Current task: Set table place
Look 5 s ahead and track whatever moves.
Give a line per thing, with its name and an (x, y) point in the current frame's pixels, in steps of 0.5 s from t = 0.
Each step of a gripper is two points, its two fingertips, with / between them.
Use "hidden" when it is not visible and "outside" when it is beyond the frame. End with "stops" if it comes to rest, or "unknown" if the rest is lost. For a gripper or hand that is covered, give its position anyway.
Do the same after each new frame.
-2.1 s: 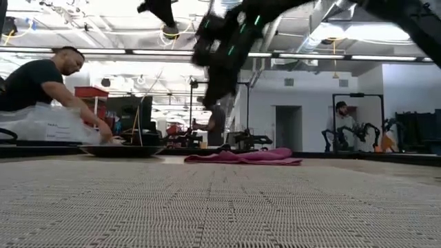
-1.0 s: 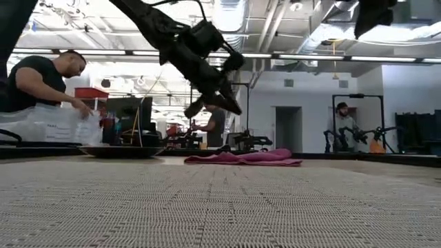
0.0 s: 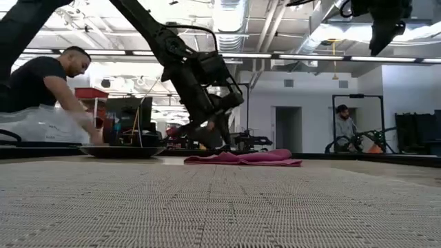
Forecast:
pink cloth napkin: (247, 158) (247, 158) (258, 159) (262, 159) (263, 159) (263, 156) (269, 153) (286, 154) (284, 154) (277, 163) (277, 163)
left gripper: (216, 152)/(229, 145) (218, 153)/(230, 145) (224, 156)/(239, 149) (228, 158)/(240, 152) (232, 156)/(236, 153) (253, 138)/(256, 137) (281, 130)/(284, 128) (312, 135)/(315, 132) (313, 128)/(317, 123) (309, 130)/(320, 110) (264, 101)/(272, 98)
right gripper: (369, 50)/(373, 56) (367, 45)/(371, 52) (366, 43)/(370, 50) (366, 42)/(370, 49) (367, 42)/(371, 48) (370, 43)/(374, 48) (371, 43)/(375, 48) (373, 41)/(376, 45) (375, 36)/(378, 41) (378, 33)/(381, 38) (383, 37)/(386, 41)

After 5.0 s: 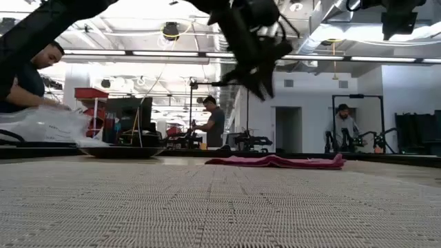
pink cloth napkin: (277, 163) (277, 163) (277, 163) (277, 163) (277, 163) (277, 163) (277, 163) (270, 162) (225, 161) (207, 161) (207, 161)
left gripper: (264, 101)/(272, 98) (265, 130)/(273, 127) (274, 139)/(284, 135) (294, 131)/(304, 124) (283, 133)/(296, 127) (266, 146)/(277, 142) (259, 155)/(266, 153) (250, 160)/(255, 159) (218, 157)/(222, 156) (209, 153)/(213, 152) (219, 147)/(229, 145)
right gripper: (383, 37)/(386, 41) (400, 30)/(404, 33) (401, 26)/(405, 29) (409, 21)/(414, 24) outside outside outside outside outside outside outside

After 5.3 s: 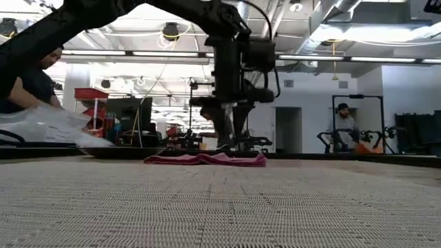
pink cloth napkin: (207, 161) (207, 161) (216, 159) (227, 156) (252, 145) (267, 133) (235, 139) (196, 136) (208, 144) (237, 152) (271, 148)
left gripper: (225, 143)/(238, 141) (211, 150)/(229, 149) (215, 148)/(231, 147) (224, 144)/(235, 142) (243, 126)/(250, 124) (257, 107)/(261, 105) (232, 112)/(236, 111) (202, 113)/(205, 111) (225, 127)/(228, 125) (260, 139)/(263, 137) (285, 130)/(289, 127)

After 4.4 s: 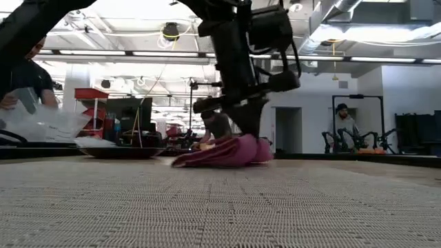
pink cloth napkin: (229, 153) (271, 147) (273, 151) (274, 156) (276, 160) (273, 160) (253, 159) (223, 157) (223, 157) (223, 157) (227, 157)
beige woven placemat: (215, 205) (215, 205) (215, 205) (215, 205) (215, 205) (214, 204) (203, 202) (185, 197) (185, 197) (185, 197) (194, 199)
left gripper: (254, 141)/(257, 139) (285, 132)/(289, 129) (286, 122)/(291, 118) (287, 112)/(294, 108) (286, 113)/(293, 109) (275, 149)/(279, 148) (249, 154)/(254, 152) (217, 128)/(220, 127) (151, 67)/(154, 67) (99, 68)/(103, 68) (91, 69)/(95, 68)
right gripper: outside outside outside outside (382, 79)/(392, 87) (390, 67)/(403, 72) (391, 67)/(407, 71) (349, 57)/(364, 65) (275, 76)/(279, 87) (278, 135)/(282, 138) (322, 169)/(327, 171)

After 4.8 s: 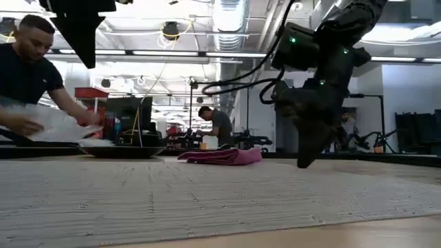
pink cloth napkin: (223, 157) (232, 157) (238, 158) (238, 158) (238, 158) (238, 158) (238, 158) (238, 158) (239, 157) (276, 151) (335, 138)
beige woven placemat: (186, 198) (205, 202) (217, 205) stops
left gripper: (90, 68)/(94, 68) (93, 69)/(97, 68) (100, 68)/(104, 67) (113, 65)/(117, 63) (117, 64)/(121, 63) (115, 63)/(119, 62) (108, 66)/(112, 64) (107, 67)/(111, 65) (107, 67)/(111, 65) (109, 67)/(113, 66) (112, 67)/(116, 66)
right gripper: (299, 167)/(304, 168) (357, 173)/(363, 175) (362, 161)/(372, 164) (288, 120)/(305, 128) (253, 132)/(268, 144) (245, 138)/(260, 147) (249, 149)/(267, 152) (245, 152)/(266, 156) (252, 147)/(264, 150) (281, 136)/(285, 137) (320, 120)/(324, 121)

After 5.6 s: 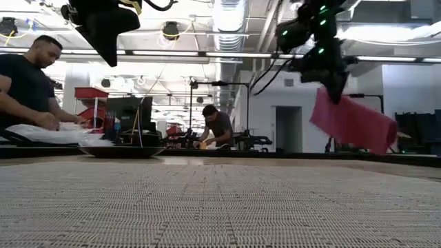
pink cloth napkin: (353, 123) (295, 156) (289, 159) (289, 159) (289, 159) (289, 159) (289, 159) (289, 159) (229, 159) (210, 158) (210, 158)
left gripper: (112, 67)/(116, 65) (112, 65)/(116, 64) (141, 66)/(145, 65) (206, 50)/(209, 48) (254, 41)/(256, 37) (277, 92)/(279, 88) (275, 131)/(278, 128) (263, 156)/(268, 156) (200, 153)/(205, 153) (173, 138)/(177, 137) (182, 150)/(186, 148)
right gripper: (333, 103)/(337, 104) (276, 162)/(280, 163) (266, 128)/(271, 129) (305, 108)/(309, 108) (327, 104)/(330, 104) (346, 89)/(349, 89) (353, 78)/(356, 79) (353, 78)/(356, 79) (355, 77)/(358, 78) stops

